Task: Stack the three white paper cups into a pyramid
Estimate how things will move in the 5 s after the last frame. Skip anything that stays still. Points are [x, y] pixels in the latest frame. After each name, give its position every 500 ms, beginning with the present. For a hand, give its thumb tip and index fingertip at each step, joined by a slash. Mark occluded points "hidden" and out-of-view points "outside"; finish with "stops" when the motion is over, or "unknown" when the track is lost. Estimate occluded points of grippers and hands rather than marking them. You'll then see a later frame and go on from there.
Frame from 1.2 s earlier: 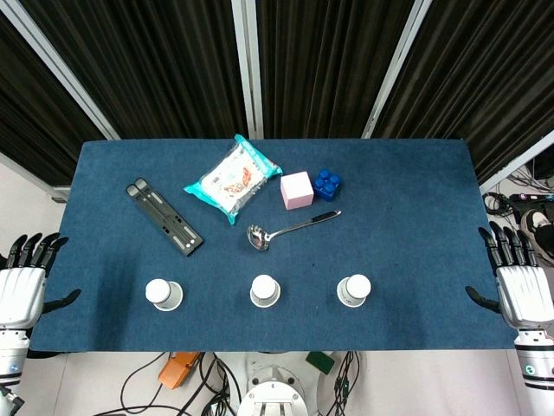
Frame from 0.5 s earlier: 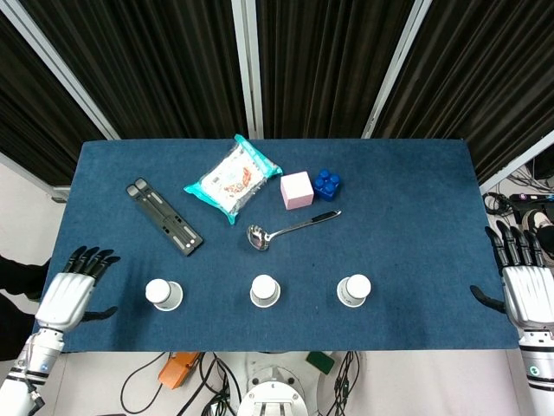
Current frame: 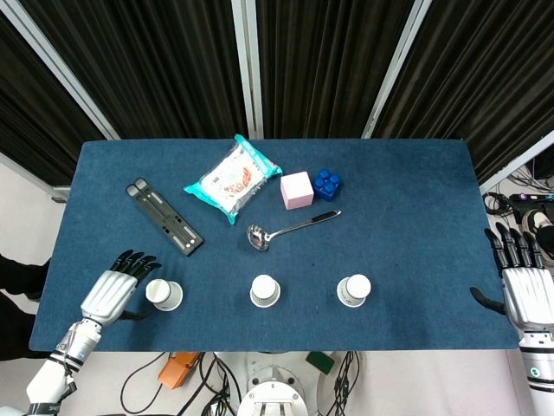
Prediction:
white paper cup: [164, 295] [165, 294] [180, 291] [221, 288] [241, 288] stops
white paper cup: [353, 290] [353, 290] [353, 290] [353, 290] [353, 290] [353, 290] [353, 290] [353, 290] [353, 290] [351, 285] [312, 279]
left robot hand: [146, 315]/[161, 264] [148, 312]/[162, 270] [169, 302]/[175, 271] [210, 297]/[217, 266] [231, 296]/[239, 267] [231, 296]/[240, 265] [223, 293]/[233, 257] [195, 284]/[202, 240] [174, 279]/[177, 234] [164, 278]/[166, 233] [150, 281]/[149, 236]
right robot hand: [471, 289]/[486, 229] [468, 288]/[483, 229] [468, 288]/[482, 228] [470, 289]/[484, 229] [472, 291]/[486, 232] [472, 292]/[485, 232] [456, 296]/[461, 237] [410, 303]/[395, 251] [372, 301]/[349, 264] [360, 295]/[340, 266] [324, 289]/[303, 264]

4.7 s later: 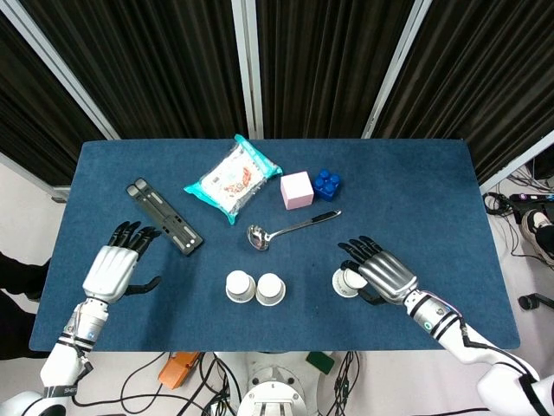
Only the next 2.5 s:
white paper cup: [349, 281] [288, 277] [255, 279] [246, 281] stops
left robot hand: [160, 277]/[161, 232] [143, 283]/[142, 238] [136, 286]/[134, 241] [135, 286]/[133, 241] [135, 285]/[132, 241] [114, 276]/[107, 230]
right robot hand: [358, 291]/[341, 265] [301, 288]/[278, 263] [264, 290]/[238, 268] [254, 290]/[226, 270] [255, 289]/[219, 263] [346, 254]/[321, 205]

